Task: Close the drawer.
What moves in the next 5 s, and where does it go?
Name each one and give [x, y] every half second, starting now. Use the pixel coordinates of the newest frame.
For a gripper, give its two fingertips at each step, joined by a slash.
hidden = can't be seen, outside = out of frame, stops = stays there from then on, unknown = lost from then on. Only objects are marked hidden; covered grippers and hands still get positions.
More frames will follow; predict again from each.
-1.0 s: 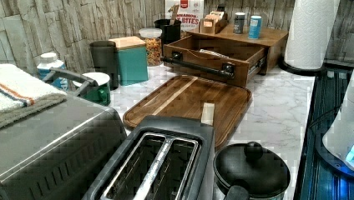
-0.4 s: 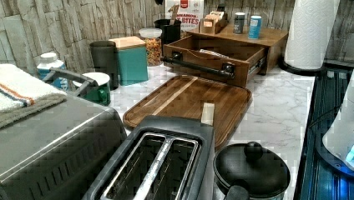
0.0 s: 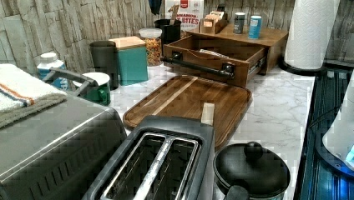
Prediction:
wooden drawer with black handle: [213, 58] [213, 58] [213, 58] [213, 58] [213, 58] [213, 58] [215, 57] [222, 53] [231, 47] stops
black robot gripper: [154, 14]/[157, 14] [155, 41]/[159, 41] [173, 60]/[177, 59] [178, 66]/[182, 65] [177, 73]/[181, 72] [180, 77]/[184, 76] [185, 75]/[189, 75] [193, 70]/[196, 69] [206, 59]/[210, 59] [209, 57]/[213, 57] [212, 55]/[216, 55]

